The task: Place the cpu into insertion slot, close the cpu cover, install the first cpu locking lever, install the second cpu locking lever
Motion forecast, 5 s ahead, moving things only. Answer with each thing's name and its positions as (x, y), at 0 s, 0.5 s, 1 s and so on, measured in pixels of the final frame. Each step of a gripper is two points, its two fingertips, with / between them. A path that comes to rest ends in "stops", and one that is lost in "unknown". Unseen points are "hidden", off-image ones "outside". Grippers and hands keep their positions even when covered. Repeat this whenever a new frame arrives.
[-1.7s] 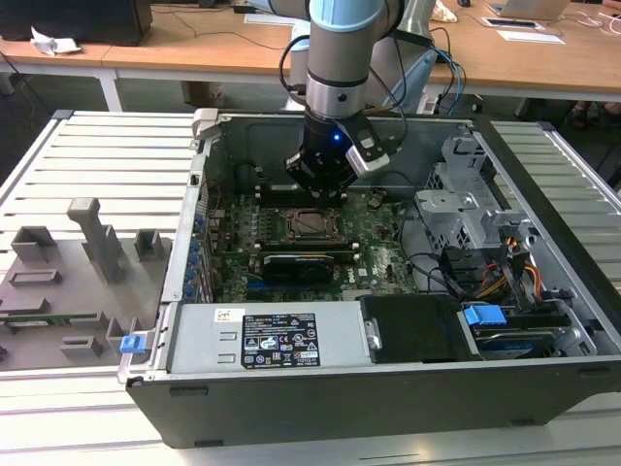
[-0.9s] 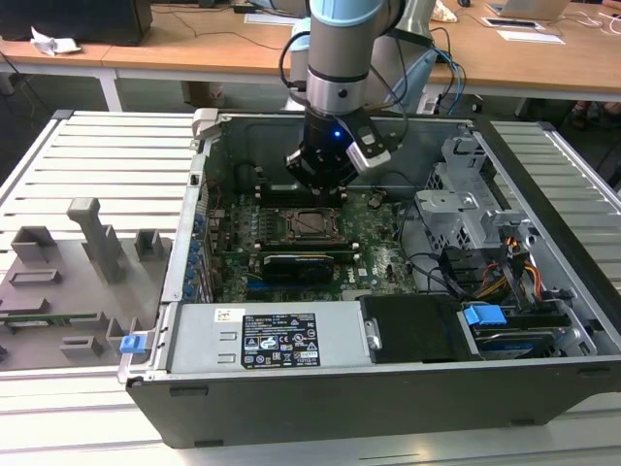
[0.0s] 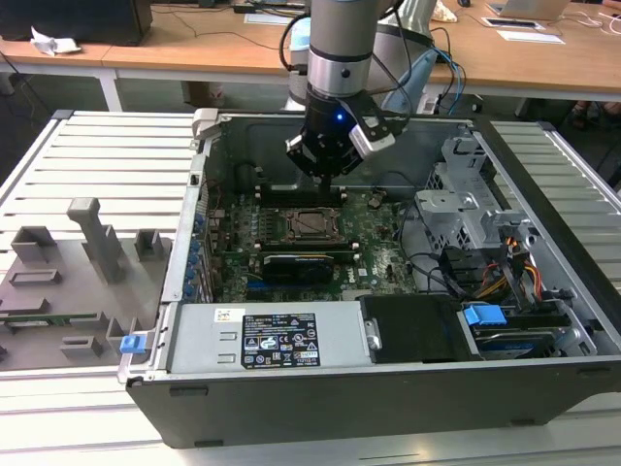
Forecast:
gripper: (324, 195)/(324, 195) (325, 192)/(324, 192) (325, 194)/(325, 194) (326, 197)/(325, 197) (326, 199)/(325, 199) (326, 199)/(326, 199) (327, 196)/(326, 196) (327, 200)/(327, 200) (328, 205)/(327, 205) (329, 210)/(328, 210) (329, 213)/(328, 213)

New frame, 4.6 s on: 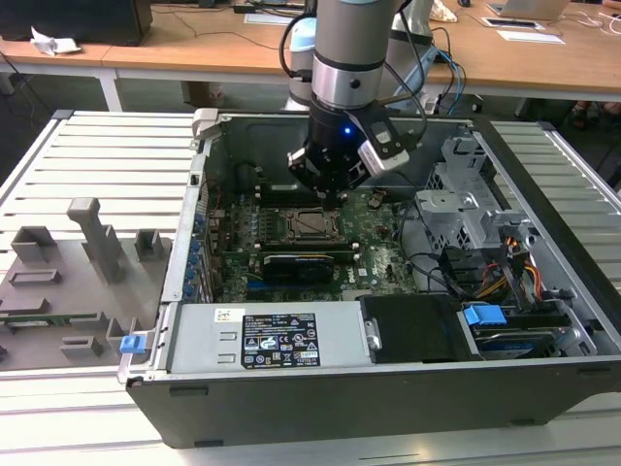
metal cpu locking lever: (336, 229) (336, 229) (336, 229) (335, 229) (335, 229) (333, 230) (331, 231) (328, 232) (324, 233) stops
gripper: (329, 211)/(328, 211) (329, 213)/(328, 213) (329, 214)/(328, 214) (329, 217)/(329, 217) (328, 220)/(328, 220) (327, 225)/(327, 225) (327, 226)/(326, 226) (320, 230)/(319, 230) (311, 231)/(310, 231) (309, 235)/(308, 235) (305, 236)/(304, 236)

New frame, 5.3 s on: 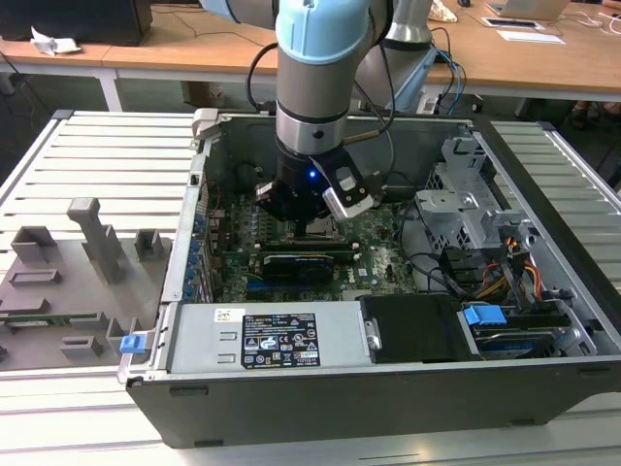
gripper: (300, 236)/(299, 236) (297, 238)/(297, 238) (295, 239)/(294, 239) (293, 240)/(292, 240) (289, 242)/(288, 242) stops

